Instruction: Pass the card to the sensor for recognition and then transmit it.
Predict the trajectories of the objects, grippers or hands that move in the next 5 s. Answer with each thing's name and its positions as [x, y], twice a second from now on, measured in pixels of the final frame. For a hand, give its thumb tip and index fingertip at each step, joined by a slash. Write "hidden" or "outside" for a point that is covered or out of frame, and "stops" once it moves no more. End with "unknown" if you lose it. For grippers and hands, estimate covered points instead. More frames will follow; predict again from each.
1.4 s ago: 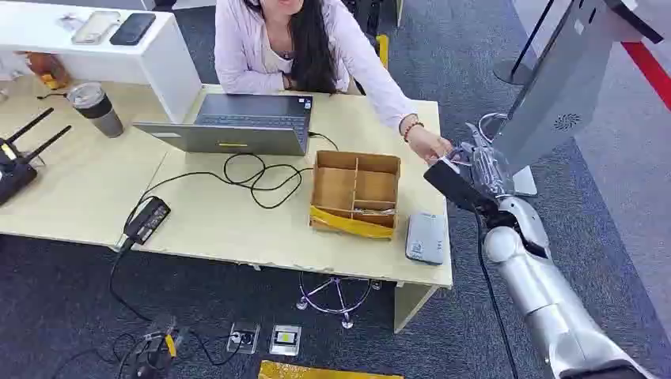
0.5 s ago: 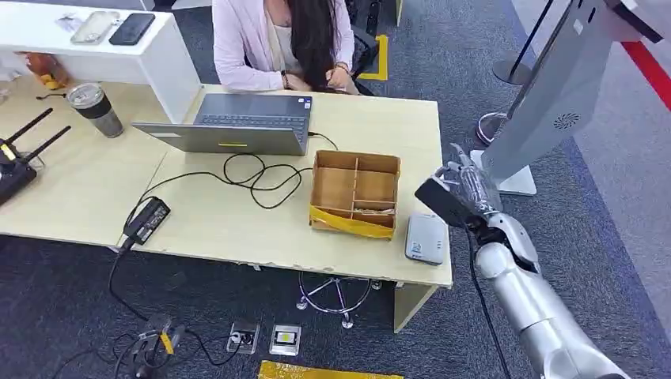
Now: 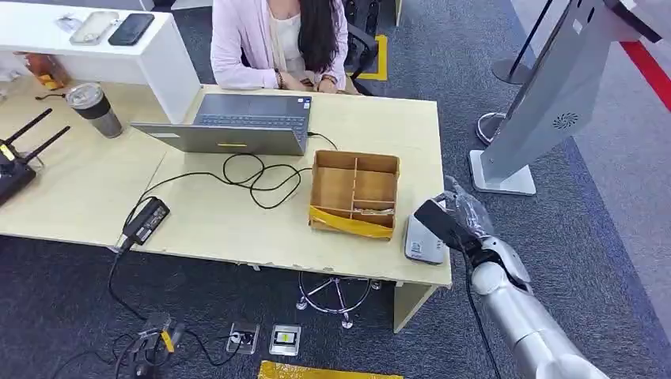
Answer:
white card: [432, 207] [426, 213] [421, 220] [420, 222] [446, 169] [437, 151] [417, 155] [394, 142] [370, 124] stops
right robot hand: [433, 206]/[432, 200] [426, 214]/[425, 207] [420, 221]/[419, 214] [419, 223]/[417, 216] [446, 169]/[443, 164] [437, 153]/[431, 144] [430, 158]/[421, 148] [438, 174]/[435, 155] [449, 194]/[455, 161] [417, 233]/[439, 183] [400, 259]/[424, 195]
human hand on the left: [302, 85]/[309, 91] [301, 85]/[308, 91] [299, 85]/[306, 91] [299, 85]/[305, 91] [298, 84]/[304, 90] [296, 82]/[302, 89] [293, 82]/[298, 89] [299, 78]/[304, 88] [308, 74]/[313, 86] [289, 86]/[286, 98] [279, 92]/[274, 104]
human hand on the right: [320, 87]/[322, 92] [319, 87]/[321, 92] [319, 87]/[320, 92] [319, 88]/[321, 92] [340, 76]/[343, 83] [407, 127]/[414, 128] [414, 150]/[423, 147] [393, 133]/[402, 131] [369, 109]/[379, 109] [362, 110]/[382, 116] [359, 112]/[384, 120]

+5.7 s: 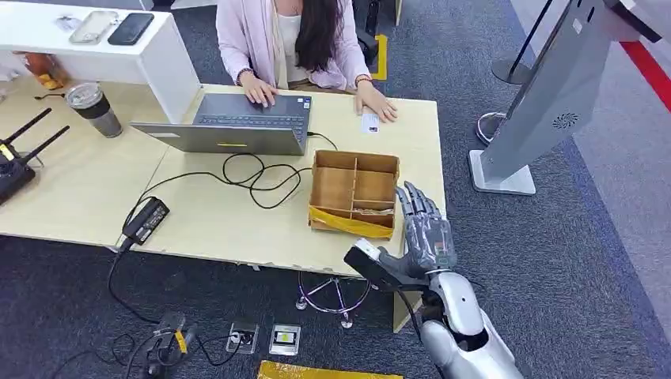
right robot hand: [380, 248]/[397, 187] [373, 245]/[387, 187] [366, 242]/[376, 186] [365, 241]/[373, 186] [367, 242]/[374, 187] [369, 242]/[374, 187] [370, 241]/[374, 186] [369, 232]/[373, 192] [369, 223]/[372, 198] [368, 215]/[371, 204] [367, 216]/[370, 206]

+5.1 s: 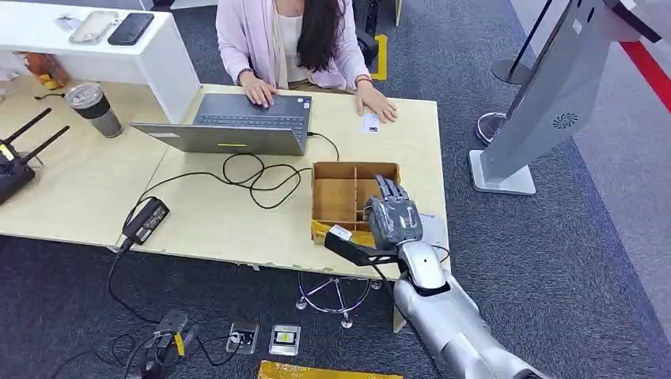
right robot hand: [367, 217]/[370, 206] [384, 135]/[385, 125] [378, 112]/[380, 100] [364, 121]/[368, 94] [355, 136]/[371, 78] [460, 121]/[486, 84] [609, 260]/[630, 235] outside outside outside outside
human hand on the left: [277, 92]/[272, 104] [280, 92]/[276, 101] [309, 77]/[320, 82] [317, 73]/[328, 80] [318, 73]/[329, 79] [318, 73]/[328, 79] [282, 87]/[276, 96] [249, 40]/[242, 43] [237, 6]/[235, 6] [252, 17]/[258, 21] [281, 29]/[299, 32]
human hand on the right: [361, 112]/[384, 120] [360, 112]/[384, 120] [368, 110]/[385, 111] [366, 121]/[374, 122] [377, 96]/[386, 98] [387, 107]/[400, 108] [386, 112]/[411, 116] [350, 98]/[365, 104] [316, 72]/[318, 75] [300, 32]/[290, 30] [309, 46]/[297, 49]

